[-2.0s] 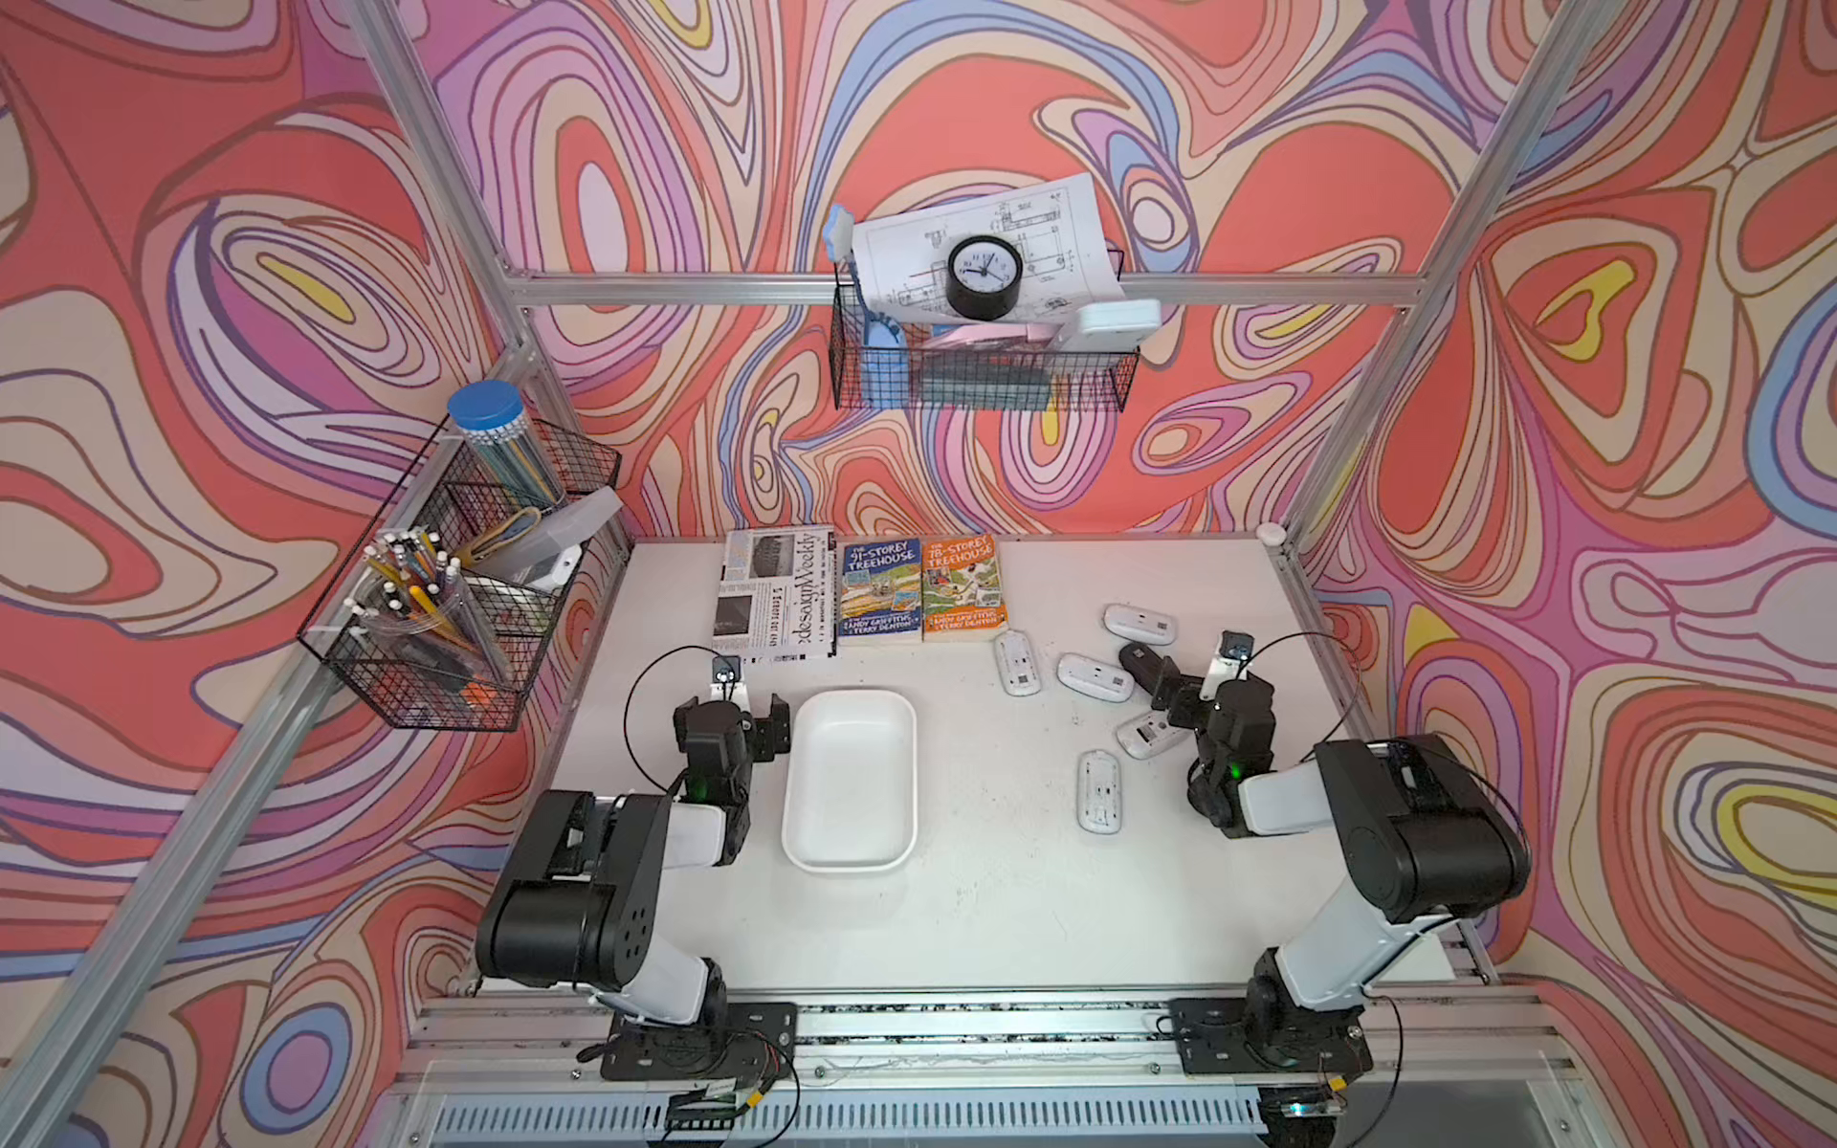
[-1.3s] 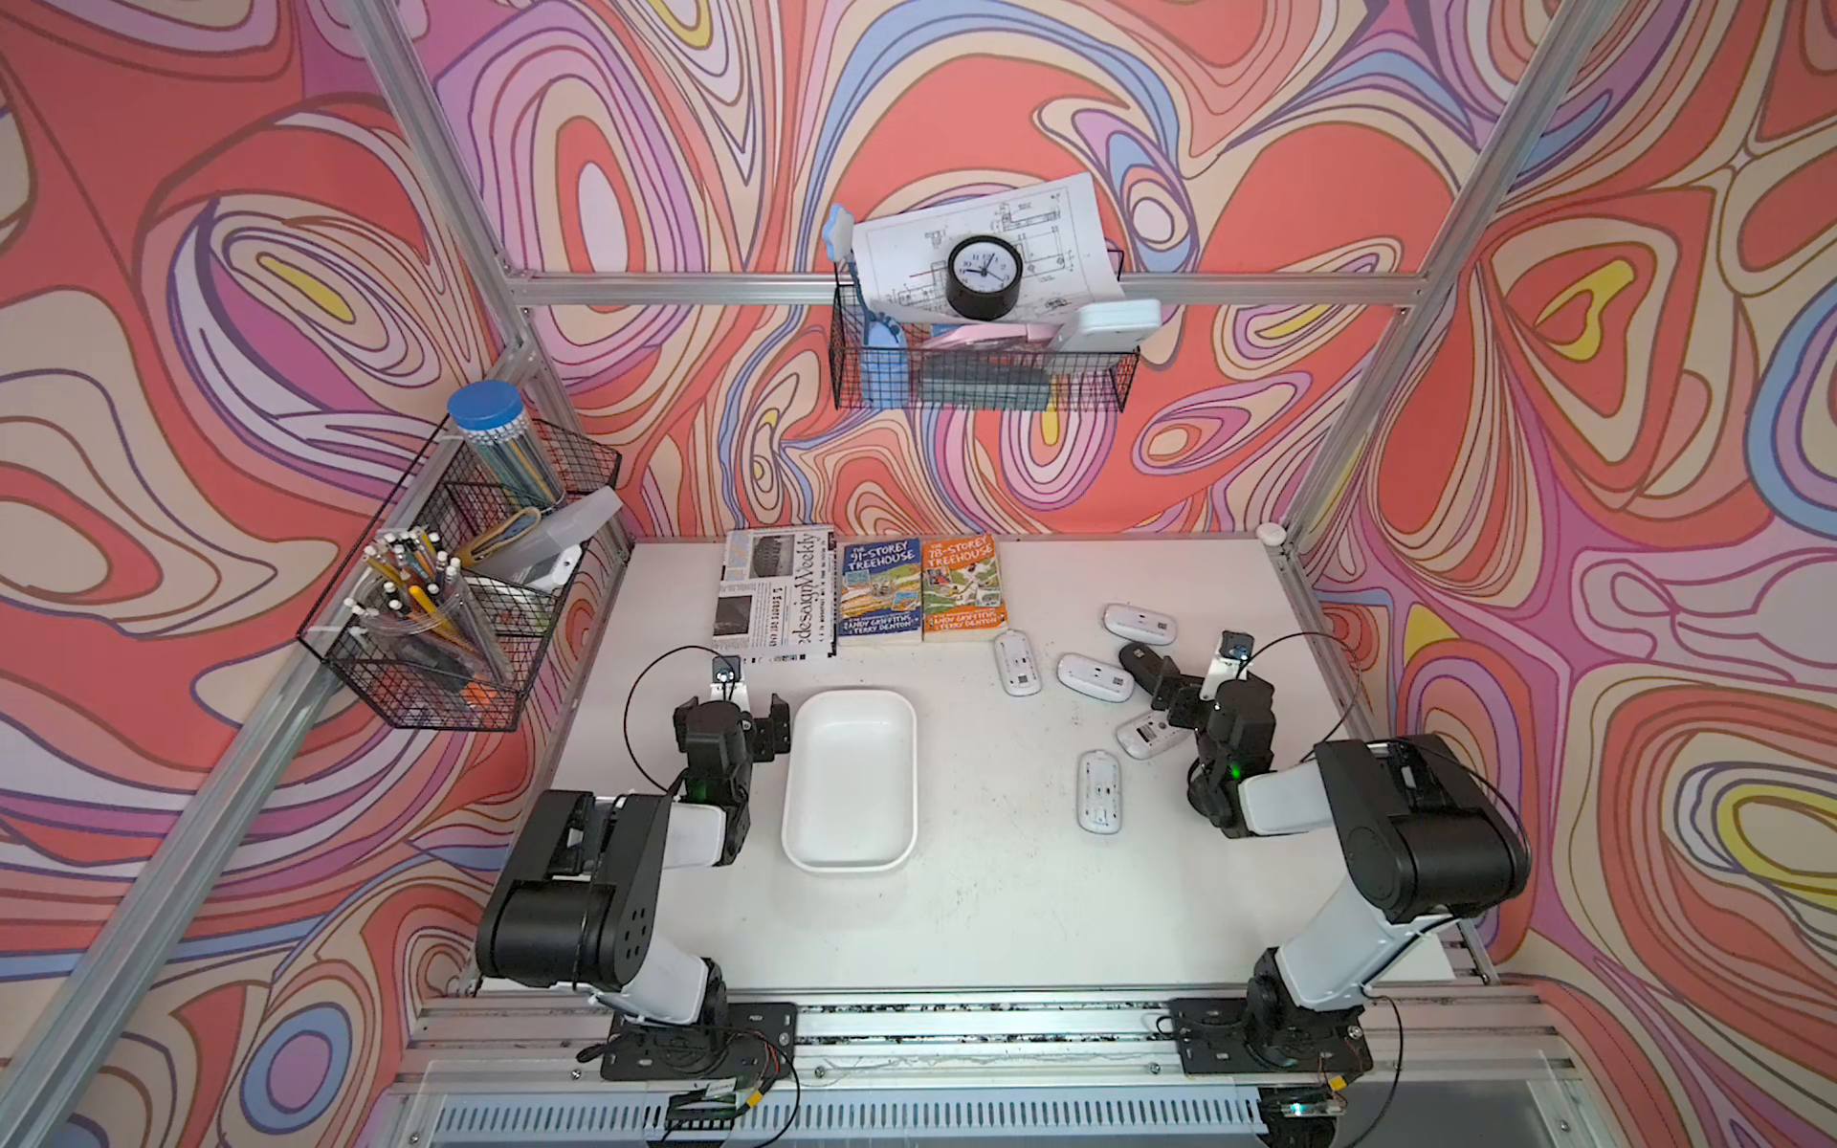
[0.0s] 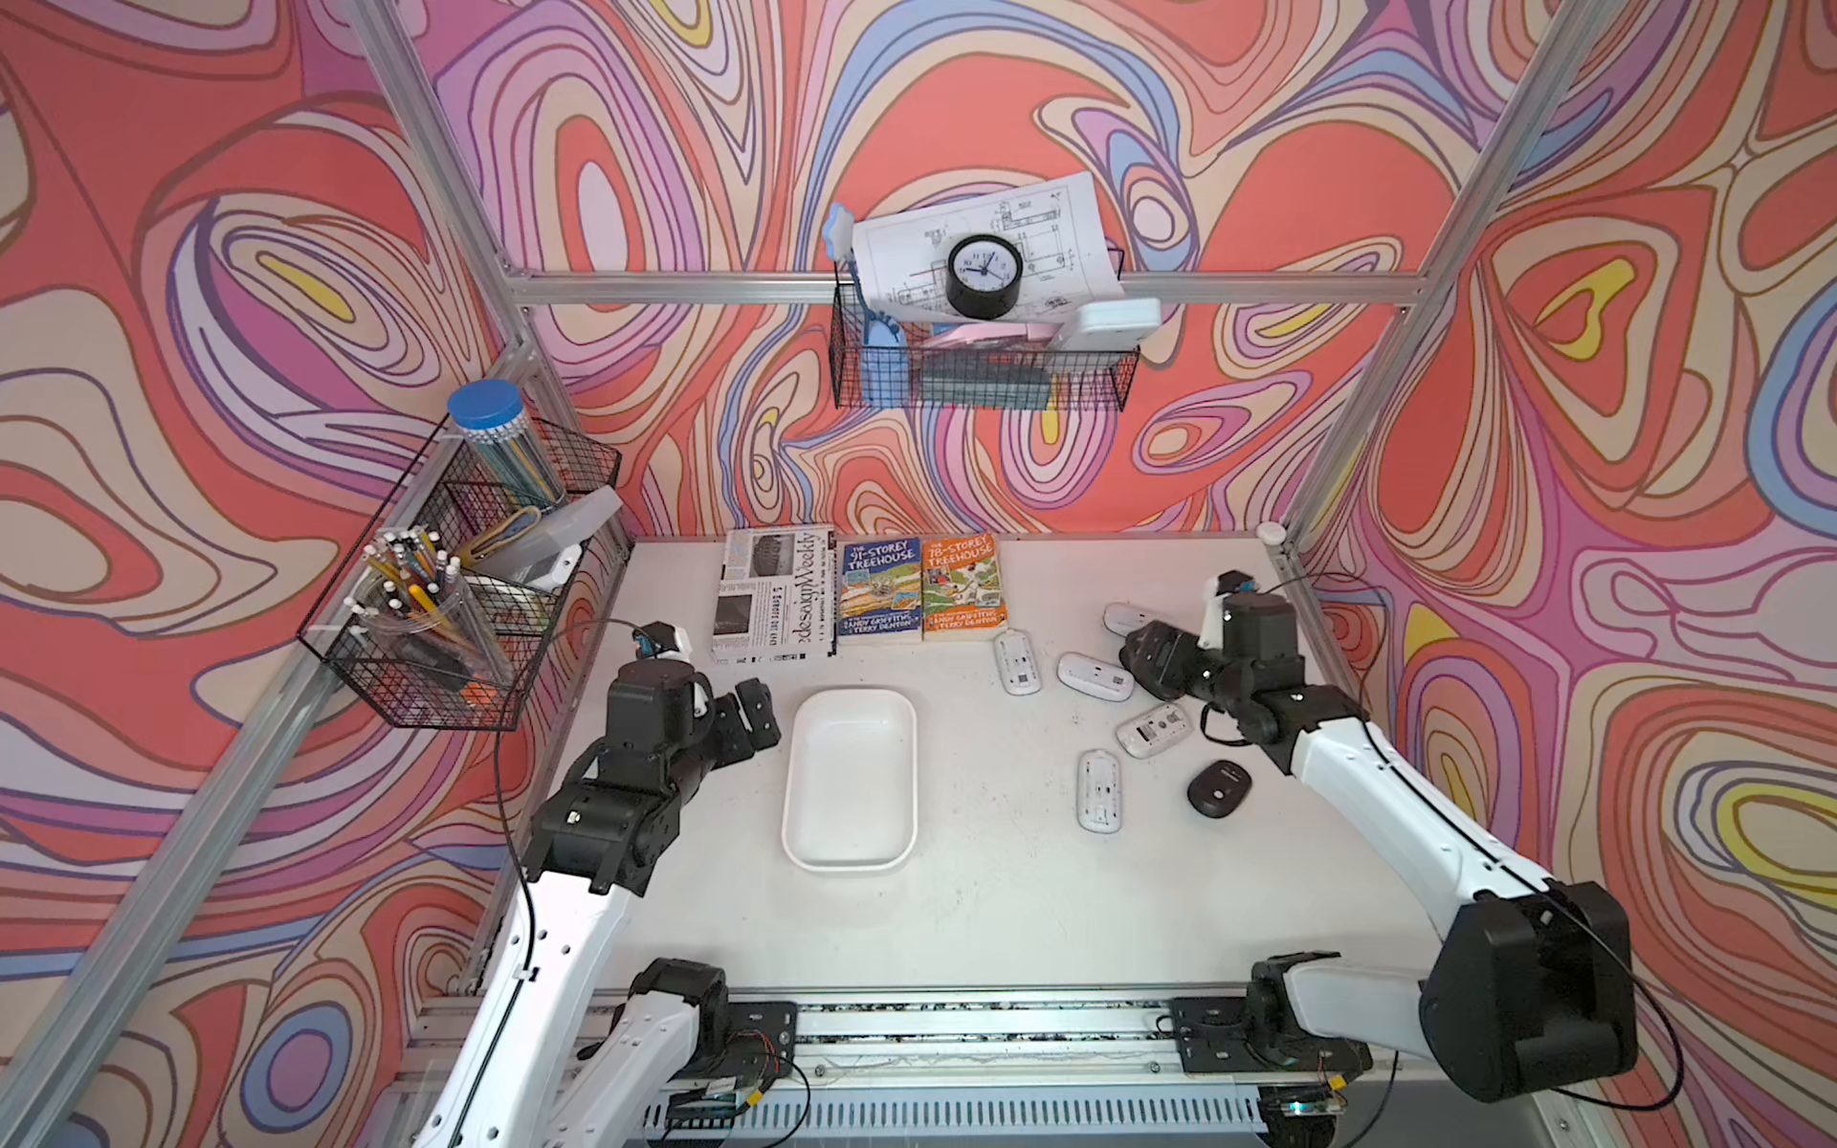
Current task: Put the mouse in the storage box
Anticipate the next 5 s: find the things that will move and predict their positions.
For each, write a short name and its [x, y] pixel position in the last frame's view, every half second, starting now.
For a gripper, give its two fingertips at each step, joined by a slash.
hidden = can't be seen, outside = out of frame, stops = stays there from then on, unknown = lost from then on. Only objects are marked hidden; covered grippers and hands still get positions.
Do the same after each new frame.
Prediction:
white mouse: [1099, 792] [1099, 792] [1099, 792] [1085, 769] [1057, 731] [1022, 758] [1019, 767] [989, 762] [916, 740] hidden hidden
robot's left gripper: [687, 716]/[766, 691] [706, 769]/[782, 751] [708, 770]/[784, 752] [719, 772]/[792, 755] [842, 756]/[890, 746] [961, 757]/[1010, 762] [1007, 764]/[1040, 769] [1011, 763]/[1017, 764] [874, 696]/[883, 698] [858, 704]/[865, 708] [854, 705]/[878, 718]
robot's right gripper: [1132, 638]/[1189, 660] [1071, 783]/[1134, 800] [1073, 794]/[1124, 804] [1078, 792]/[1120, 798] [1036, 747]/[1067, 737] [1003, 789]/[1021, 760] [997, 799]/[1014, 770] [993, 804]/[1016, 767] [1002, 785]/[1047, 747] [1014, 775]/[1065, 741] [1021, 767]/[1075, 736]

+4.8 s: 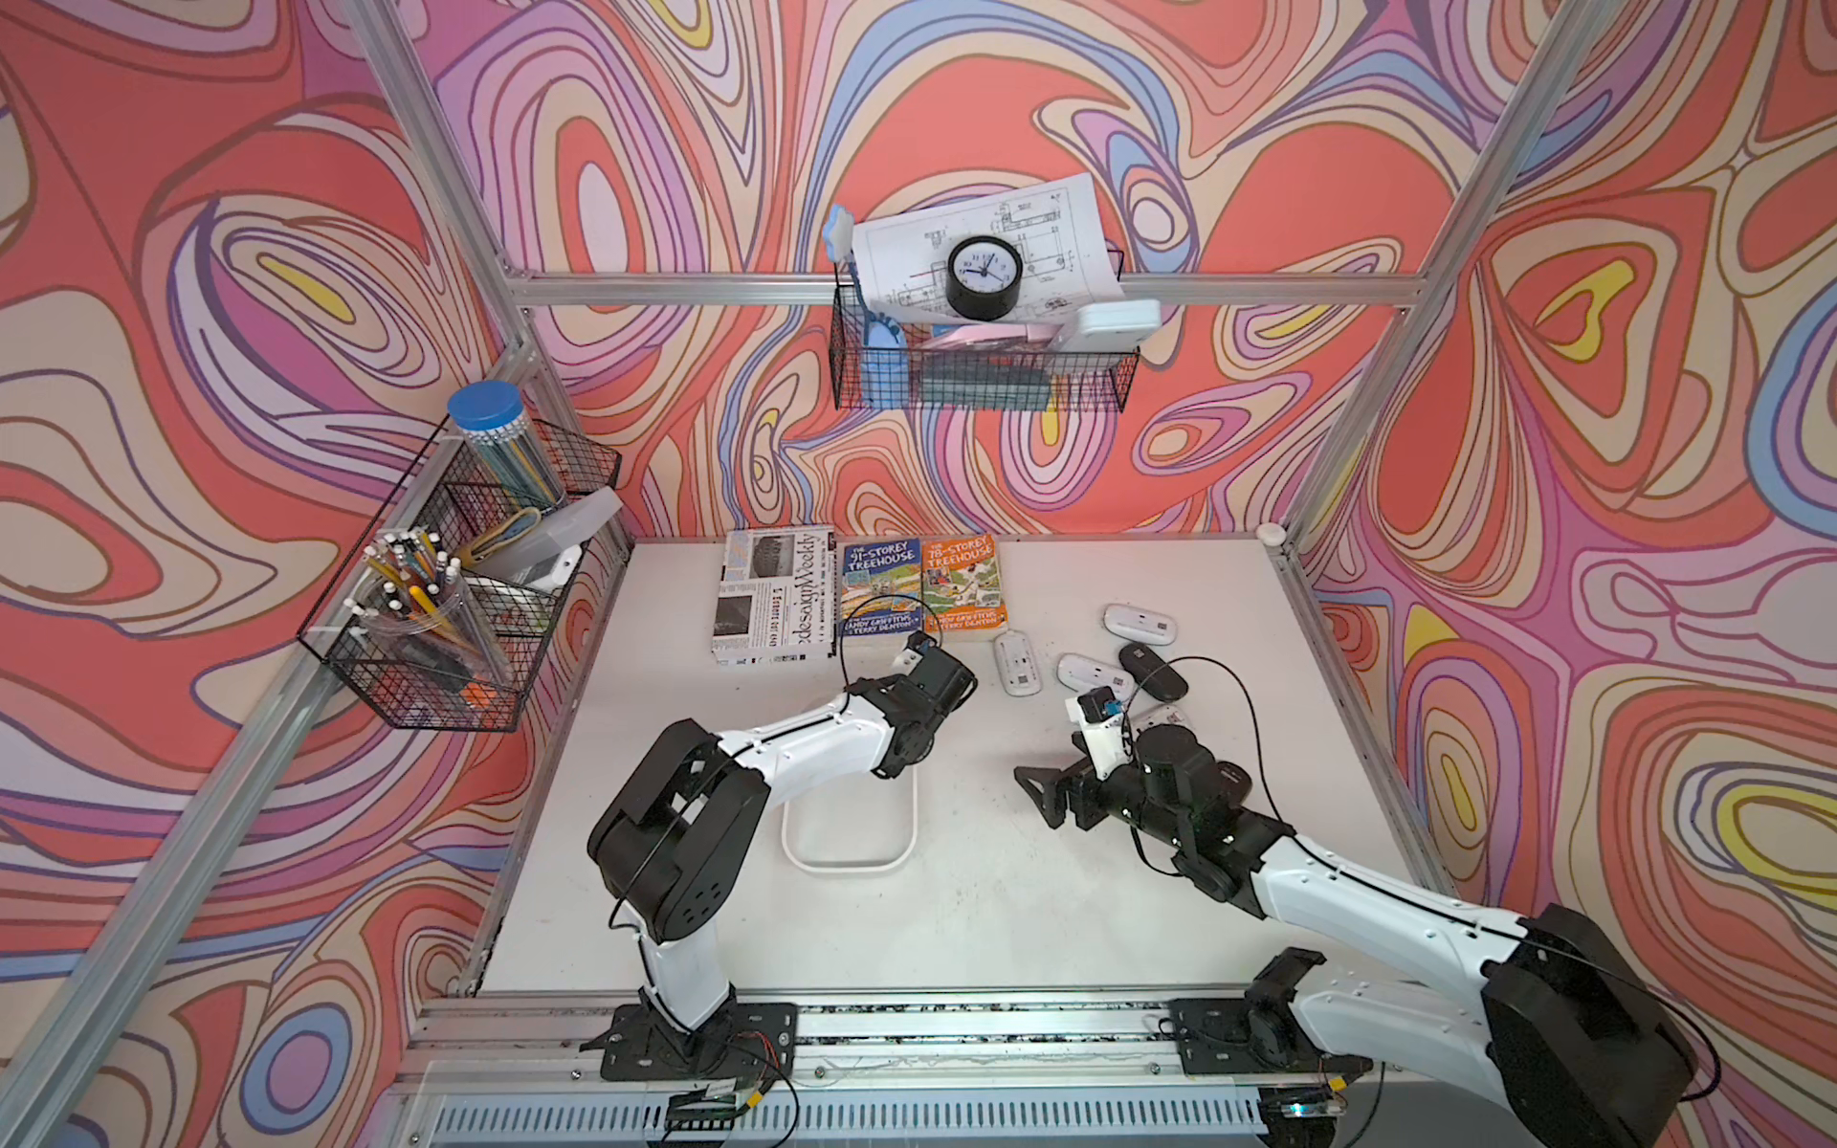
white mouse: [1016, 663] [1016, 663] [1016, 663] [1016, 663] [1016, 663] [1016, 663] [1016, 663] [1013, 666] [1008, 733] [991, 742] [987, 752]
robot's left gripper: [863, 703]/[870, 707] [847, 713]/[889, 733] [843, 735]/[906, 756] [836, 720]/[907, 738] [783, 738]/[860, 746] [764, 783]/[840, 790] [766, 784]/[840, 790] [798, 803]/[868, 804] [878, 778]/[928, 776] [938, 773]/[979, 766] [973, 762]/[1001, 758]
robot's right gripper: [1019, 772]/[1072, 739] [1022, 765]/[1077, 735] [1031, 758]/[1091, 736] [1042, 706]/[1109, 702] [1011, 662]/[1064, 665] [997, 675]/[1049, 675] [994, 678]/[1037, 673] [1001, 685]/[1037, 680] [1002, 746]/[1030, 730] [982, 776]/[1000, 746] [969, 794]/[985, 762]

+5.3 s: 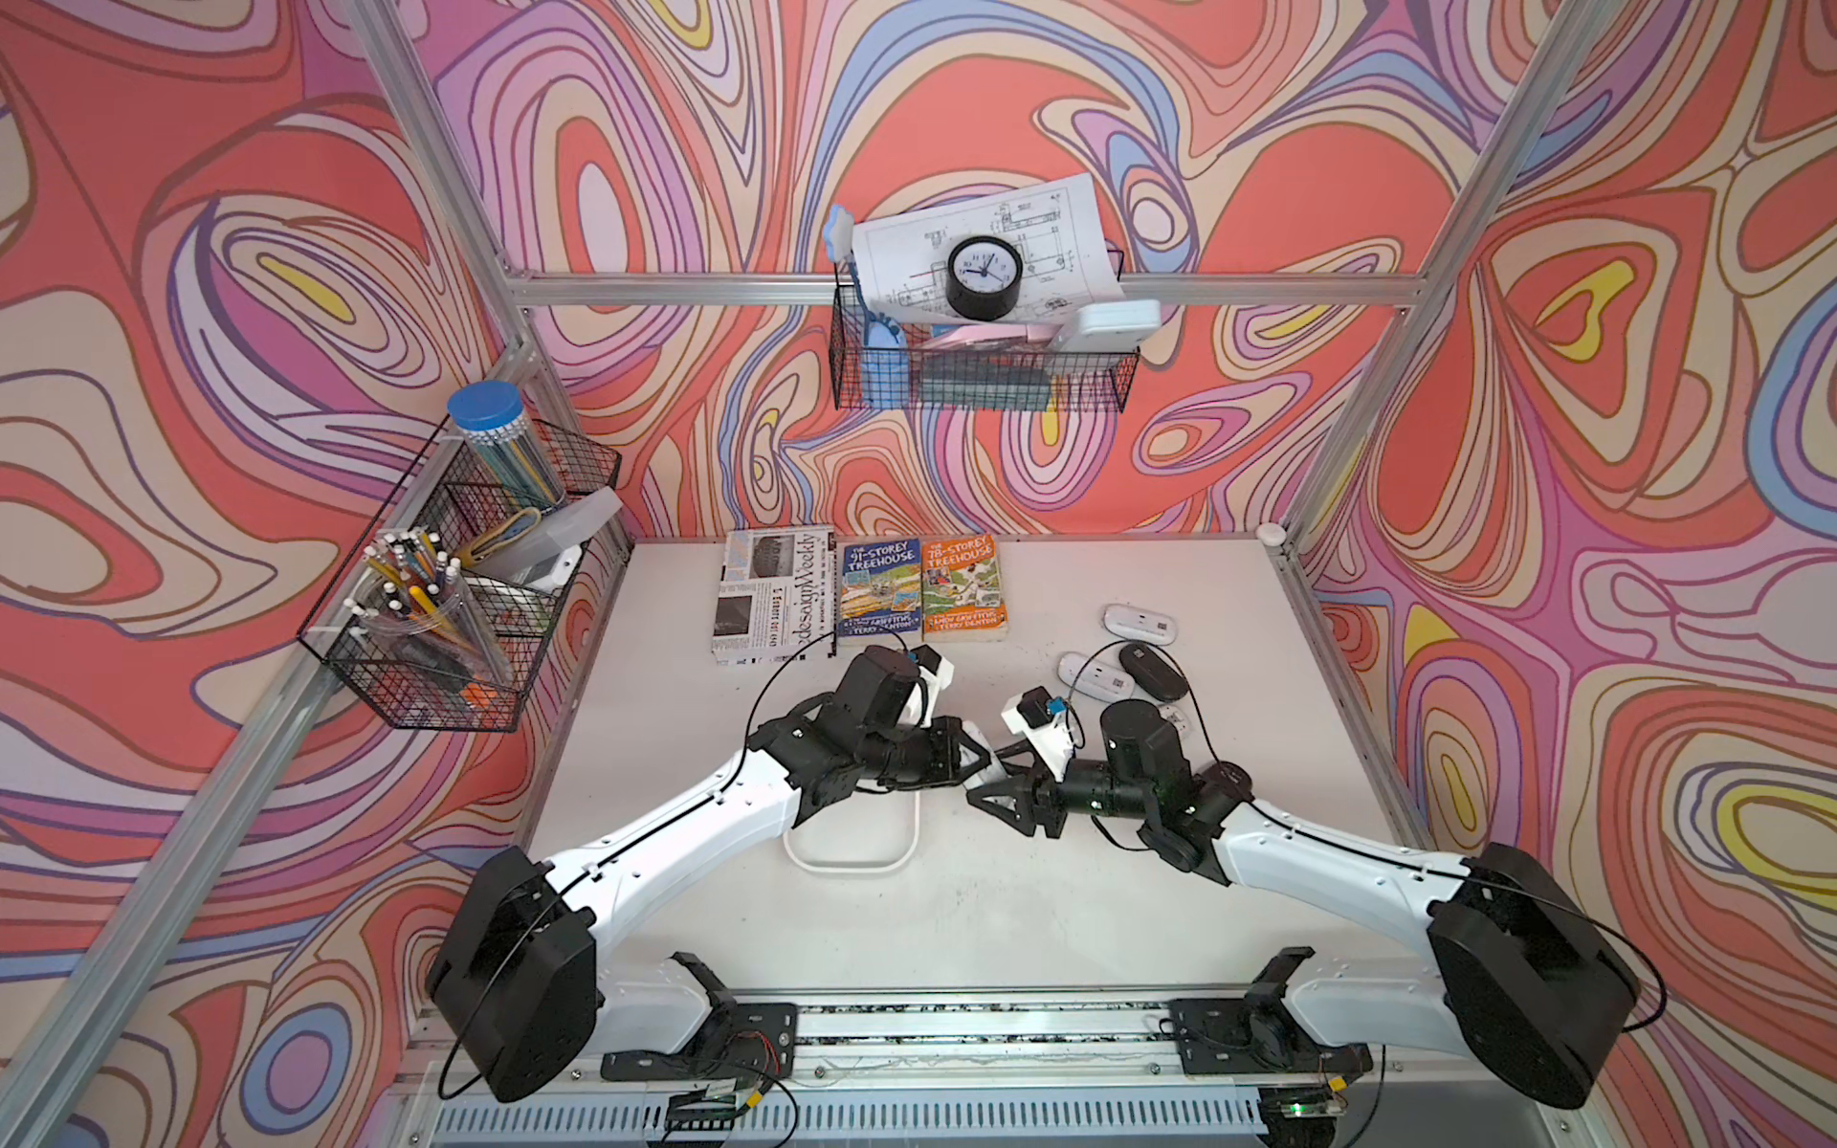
robot's left gripper: [981, 761]/[988, 760] [884, 728]/[895, 729] [834, 750]/[844, 753] [851, 746]/[861, 750] [833, 756]/[881, 771] [842, 768]/[900, 784] [844, 774]/[907, 790] [840, 764]/[907, 779] [827, 755]/[898, 764] [825, 772]/[894, 780] [826, 777]/[895, 785]
robot's right gripper: [970, 795]/[986, 764] [971, 800]/[1007, 755] [992, 779]/[1040, 742] [1002, 765]/[1052, 735] [1003, 767]/[1053, 737] [1003, 767]/[1054, 737] [1004, 768]/[1055, 739] [1003, 735]/[1058, 717] [1086, 705]/[1142, 725] [1112, 716]/[1172, 746] [1123, 731]/[1173, 759]

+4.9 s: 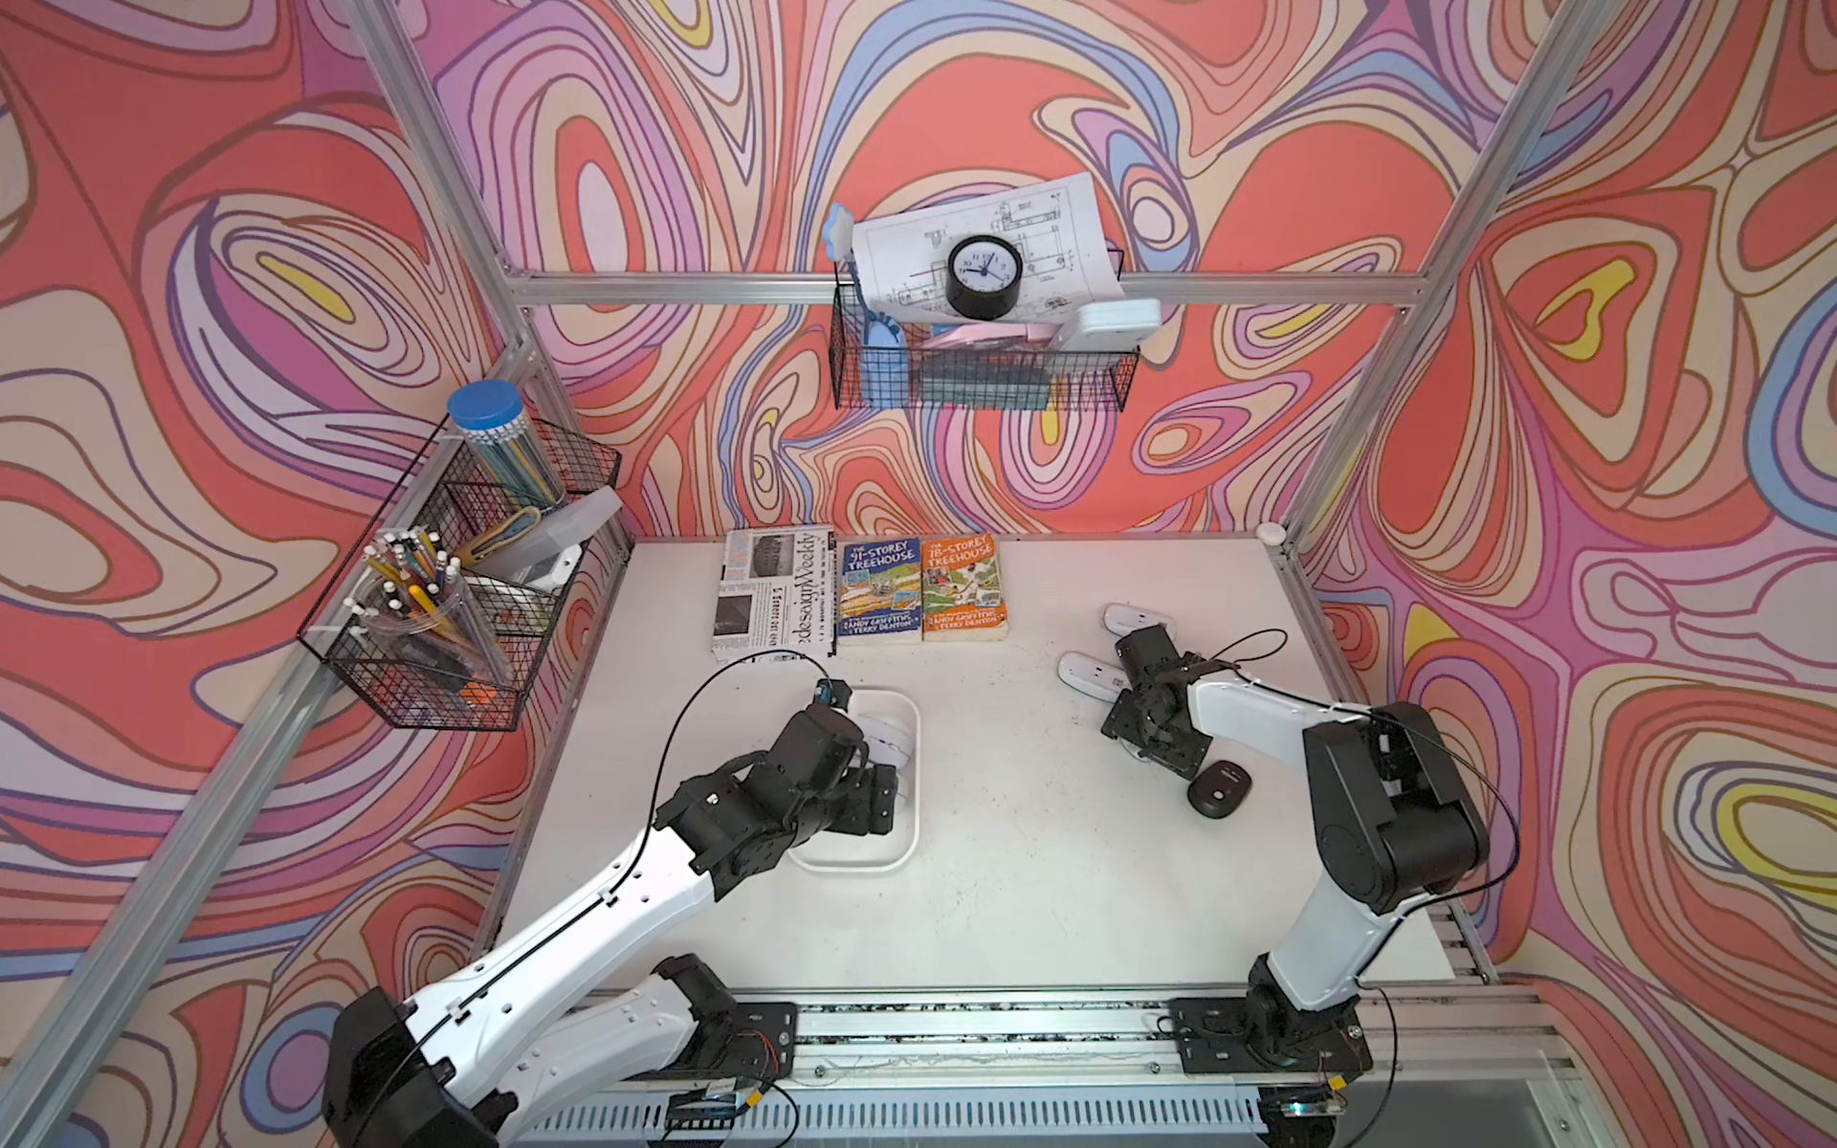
silver mouse: [1151, 732] [1151, 735] [1151, 738] [1085, 745] [1018, 753] [985, 761] [980, 777] [950, 786] hidden hidden hidden
robot's left gripper: [826, 777]/[895, 785] [827, 778]/[896, 786] [830, 780]/[898, 787] [877, 776]/[935, 776] [935, 769]/[983, 764] [952, 781]/[997, 776] [977, 772]/[987, 771] [922, 754]/[933, 754] [837, 760]/[849, 763] [840, 792]/[851, 795] [837, 795]/[847, 799]
robot's right gripper: [1122, 731]/[1176, 761] [1130, 724]/[1170, 748] [1128, 727]/[1164, 748] [1100, 717]/[1131, 725] [1004, 779]/[1024, 750] [967, 797]/[981, 761] [968, 807]/[982, 770] [970, 812]/[1002, 754] [1011, 772]/[1066, 734] stops

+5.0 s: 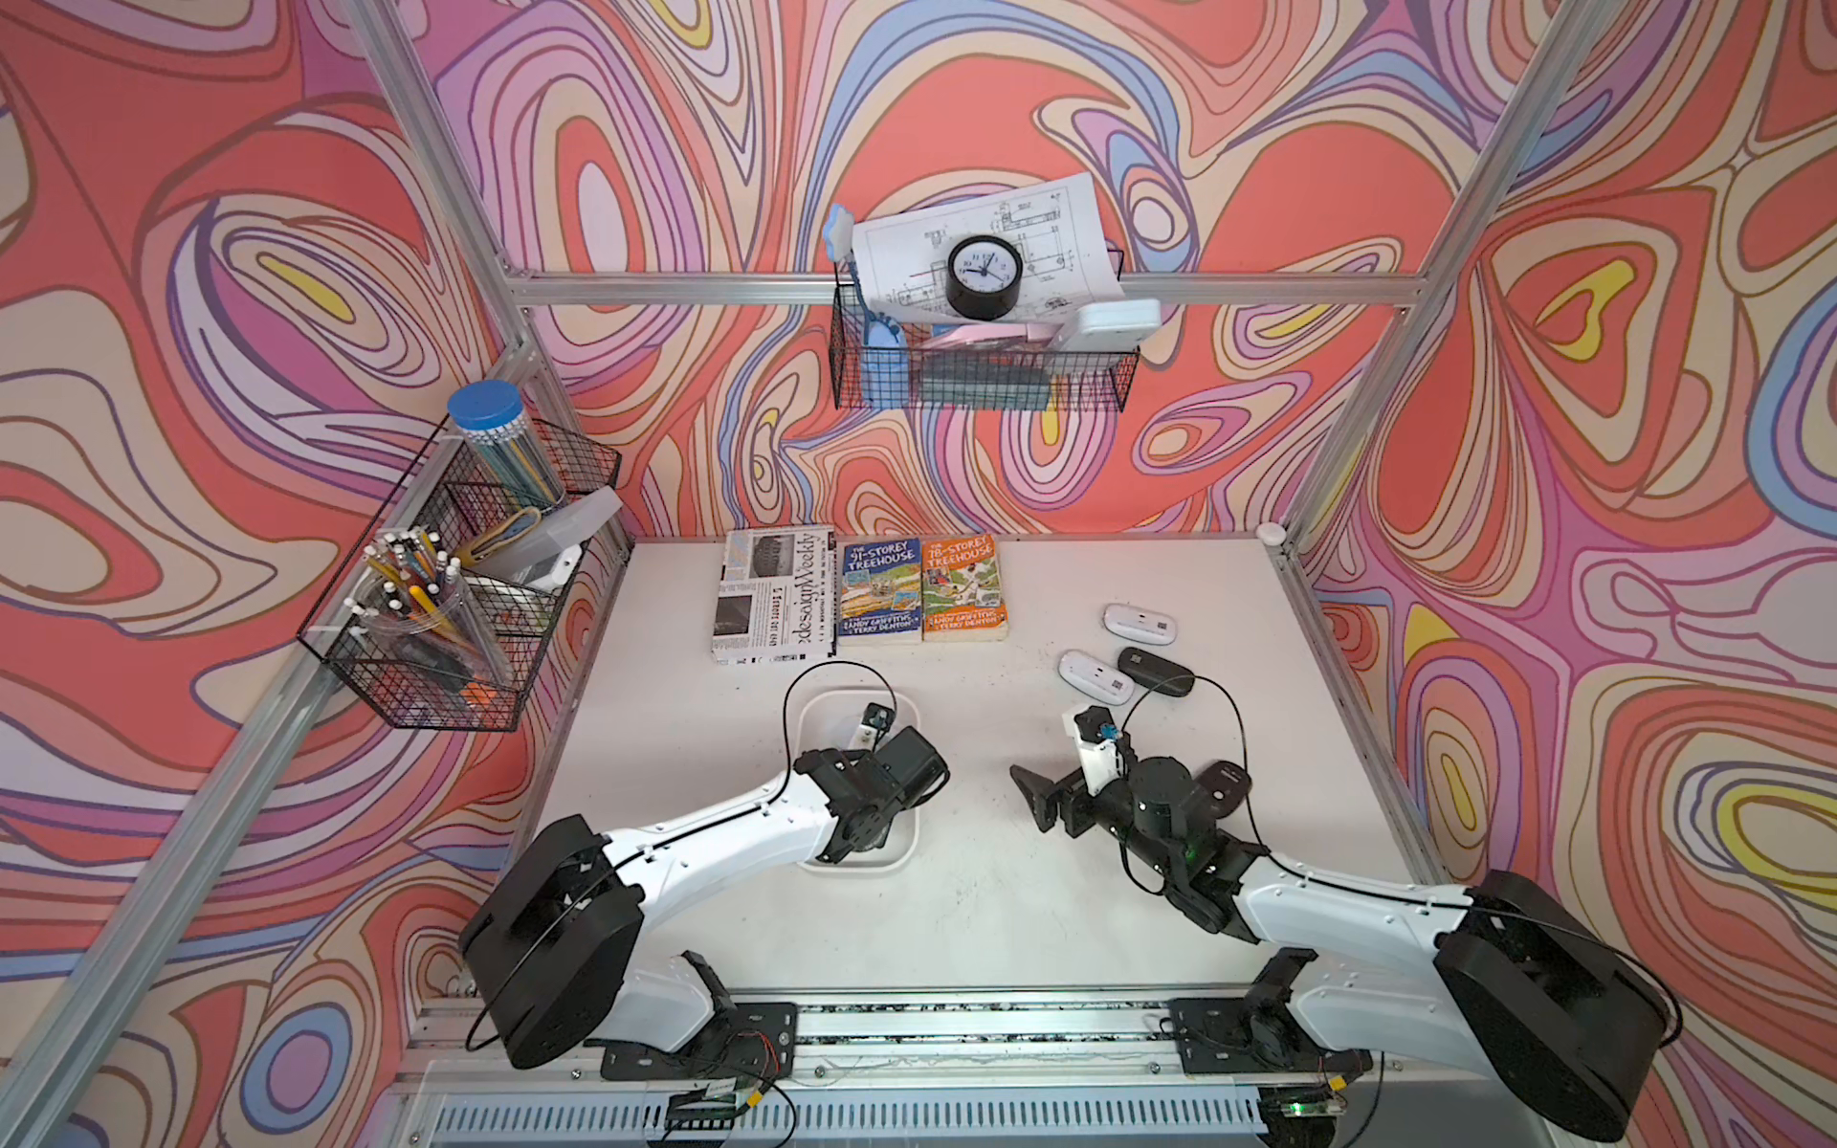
light grey mouse: [1094, 677] [1094, 677] [1094, 677] [1094, 677] [1094, 677] [1094, 677] [1094, 677] [1093, 695] [1089, 699] [1083, 699] [1052, 711]
robot's left gripper: [837, 795]/[847, 799] [828, 805]/[873, 821] [845, 826]/[895, 839] [838, 790]/[889, 791] [784, 792]/[833, 780] [779, 798]/[828, 787] [782, 790]/[831, 781] [781, 788]/[830, 779] [780, 789]/[830, 779] [782, 789]/[832, 780] [861, 776]/[892, 762]
robot's right gripper: [1015, 769]/[1072, 734] [1016, 769]/[1073, 734] [1016, 771]/[1073, 736] [1030, 739]/[1094, 722] [1055, 692]/[1119, 698] [1095, 657]/[1155, 676] [1051, 640]/[1106, 649] [1056, 688]/[1112, 698] [1060, 713]/[1111, 716] [1067, 705]/[1105, 708] [1042, 709]/[1072, 706]

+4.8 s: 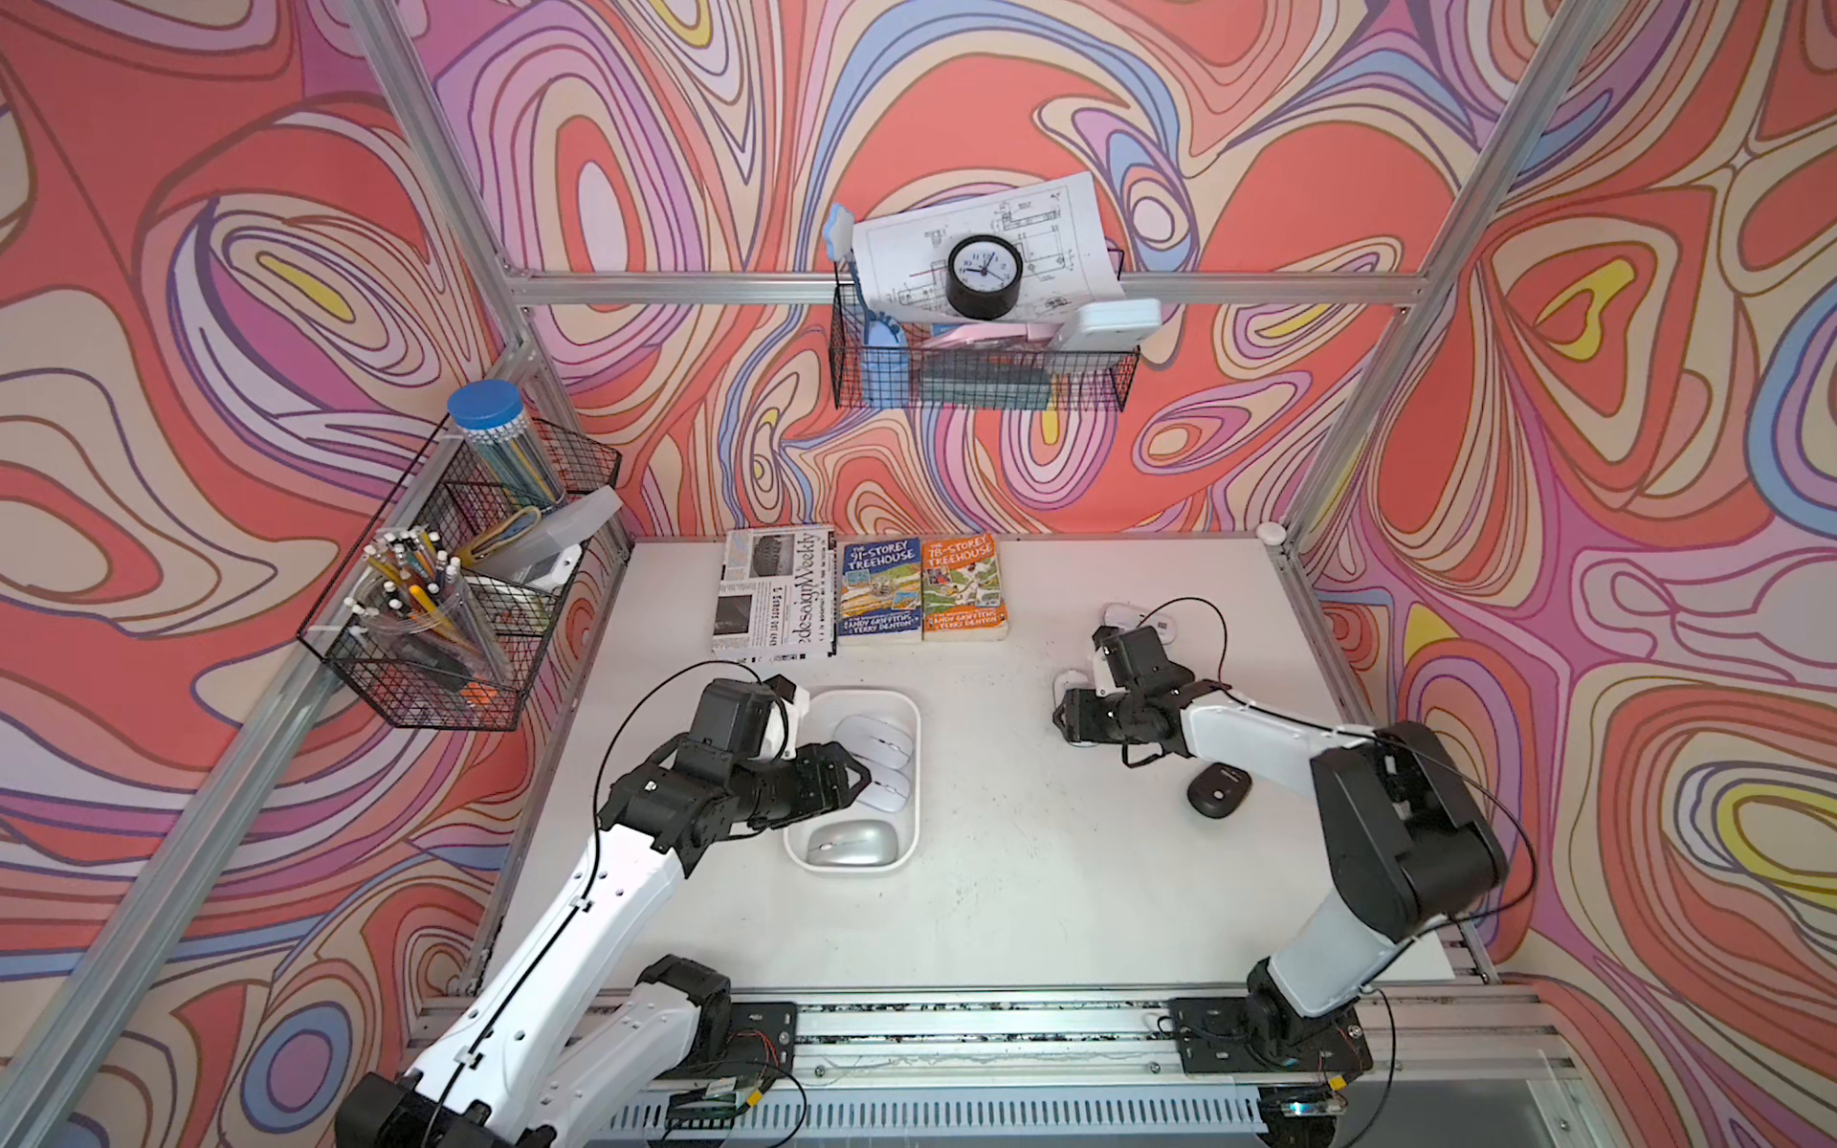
light grey mouse: [1076, 697] [1005, 738] [994, 752] [969, 758] hidden hidden hidden hidden hidden hidden [850, 740]
robot's left gripper: [827, 792]/[868, 778] [908, 765]/[939, 754] [965, 755]/[995, 749] [985, 754]/[991, 753] [881, 708]/[891, 709] [841, 697]/[850, 699] [836, 700]/[852, 705] [831, 725]/[886, 735] [837, 716]/[902, 720] [801, 759]/[870, 761] [788, 790]/[858, 793]
robot's right gripper: [1057, 718]/[1094, 720] [994, 766]/[1013, 745] [980, 789]/[994, 761] [977, 799]/[998, 762] [986, 775]/[1029, 736] [986, 775]/[1031, 738] [986, 775]/[1031, 738] [986, 775]/[1032, 740] [1001, 733]/[1058, 710] [1104, 628]/[1166, 642] [1123, 635]/[1182, 649]

